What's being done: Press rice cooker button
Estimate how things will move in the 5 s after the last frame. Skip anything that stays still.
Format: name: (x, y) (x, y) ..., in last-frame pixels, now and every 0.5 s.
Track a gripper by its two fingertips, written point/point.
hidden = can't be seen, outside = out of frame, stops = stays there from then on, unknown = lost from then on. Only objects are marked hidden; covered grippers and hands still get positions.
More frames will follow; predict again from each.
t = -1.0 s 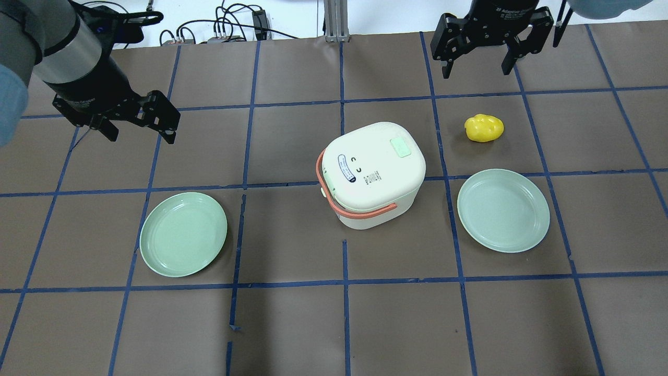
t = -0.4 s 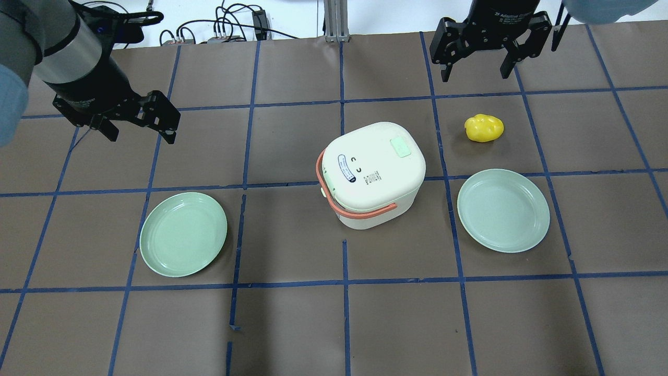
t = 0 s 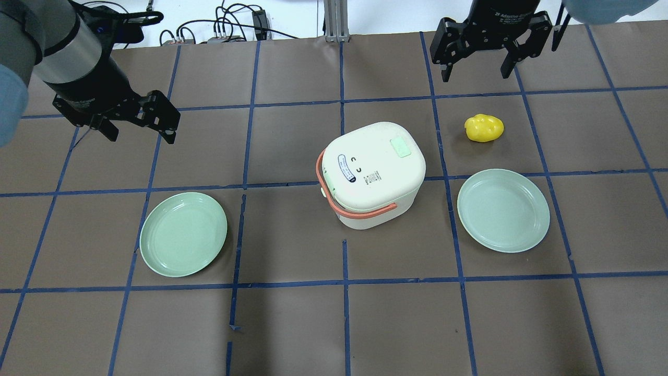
robot's right gripper: (447, 77)/(502, 75) (447, 77)/(502, 74) (446, 78)/(501, 75) (446, 78)/(501, 75) (446, 78)/(501, 76) (445, 79)/(500, 76) (447, 80)/(503, 77) (450, 91)/(506, 87) (448, 89)/(505, 92) (422, 114)/(477, 117) (396, 134)/(435, 130)

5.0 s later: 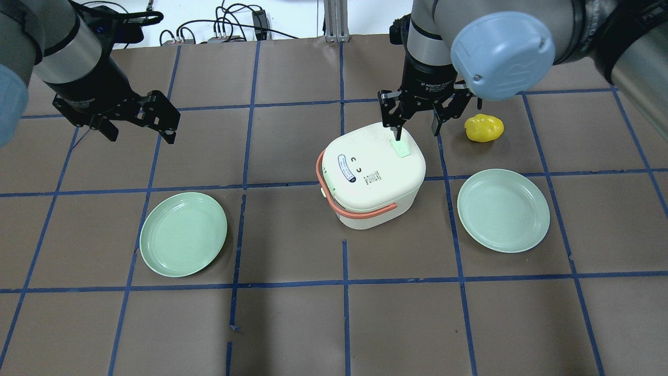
robot's right gripper: (396, 134)/(435, 130) (409, 141)/(411, 141) (408, 141)/(408, 141) (402, 142)/(402, 142) (401, 140)/(401, 140) (401, 141)/(401, 141) (401, 143)/(401, 143) (403, 129)/(404, 129) (431, 76)/(462, 75) (459, 65)/(514, 66) (459, 69)/(514, 70)

